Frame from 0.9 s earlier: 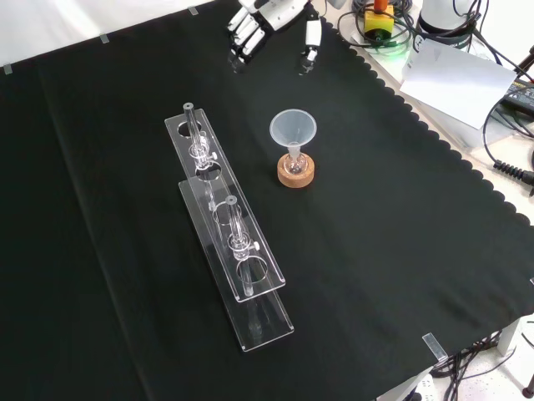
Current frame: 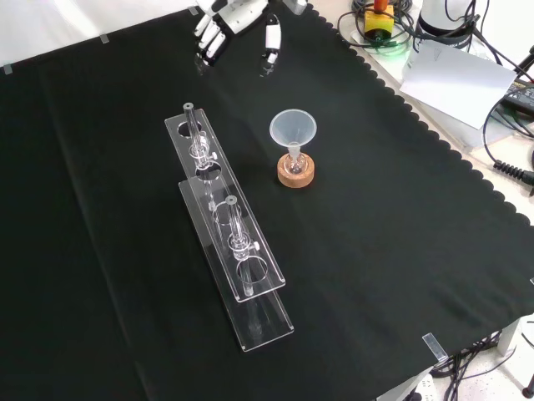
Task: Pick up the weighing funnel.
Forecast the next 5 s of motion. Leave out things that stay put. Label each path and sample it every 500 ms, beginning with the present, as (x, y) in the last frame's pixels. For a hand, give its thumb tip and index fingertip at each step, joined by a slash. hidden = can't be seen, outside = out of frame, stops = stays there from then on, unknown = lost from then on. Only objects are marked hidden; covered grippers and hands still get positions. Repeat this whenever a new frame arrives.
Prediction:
white five-fingered robot hand: (264, 75)/(201, 73) (247, 79)/(190, 78) (231, 98)/(182, 99) (226, 108)/(179, 110) (222, 118)/(177, 118) (219, 125)/(177, 124) (217, 131)/(176, 128) (217, 135)/(175, 132) (218, 139)/(175, 138) (219, 143)/(177, 143) (220, 144)/(178, 144)

